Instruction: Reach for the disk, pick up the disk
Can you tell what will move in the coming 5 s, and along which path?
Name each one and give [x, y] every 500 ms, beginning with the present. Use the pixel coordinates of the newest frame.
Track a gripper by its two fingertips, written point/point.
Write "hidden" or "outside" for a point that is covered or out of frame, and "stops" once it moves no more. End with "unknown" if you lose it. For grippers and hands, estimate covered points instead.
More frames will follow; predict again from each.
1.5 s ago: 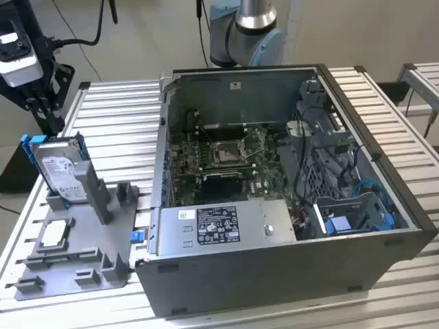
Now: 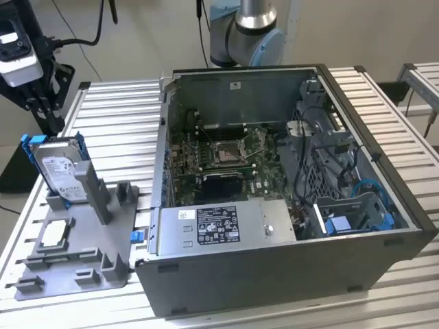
black two-finger gripper: [52, 134]/[59, 131] [47, 133]/[53, 130] [41, 132]/[47, 130] [36, 132]/[42, 129] [30, 131]/[36, 129] [29, 132]/[34, 130] stops

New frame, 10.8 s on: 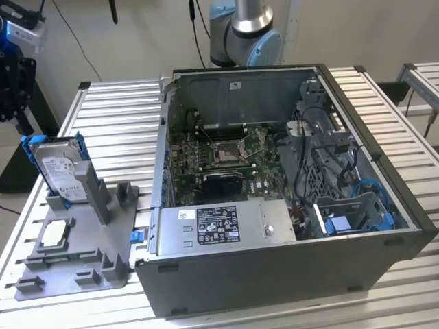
black two-finger gripper: [27, 136]/[32, 132] [28, 136]/[34, 132] [28, 136]/[35, 132] [29, 136]/[36, 132] [28, 138]/[38, 131] [28, 139]/[40, 130] [28, 142]/[44, 128] [28, 147]/[49, 125] [31, 151]/[51, 128] [33, 154]/[53, 132] [36, 158]/[55, 135]

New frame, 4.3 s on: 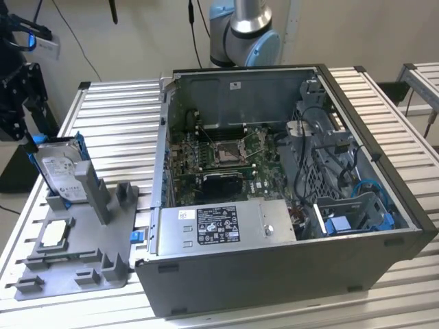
black two-finger gripper: [32, 153]/[53, 130] [35, 157]/[54, 134] [37, 160]/[56, 138] [40, 164]/[57, 141] [43, 167]/[60, 145] [45, 171]/[62, 149] [47, 174]/[63, 153] [49, 178]/[64, 156] [50, 177]/[64, 158] [51, 177]/[63, 160] [52, 176]/[62, 163]

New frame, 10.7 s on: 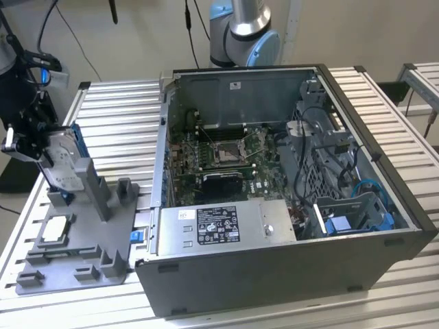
hard disk in blue caddy: [59, 160] [58, 157] [56, 153] [55, 149] [53, 142] [52, 136] [49, 130] [47, 123] [44, 115] [42, 108] [40, 104]
black two-finger gripper: [49, 167]/[56, 158] [47, 164]/[54, 155] [44, 160]/[51, 151] [42, 155]/[49, 145] [39, 148]/[46, 138] [36, 142]/[43, 132] [32, 136]/[39, 126] [29, 130]/[36, 120] [25, 122]/[32, 113] [21, 115]/[29, 106] [19, 111]/[27, 101]

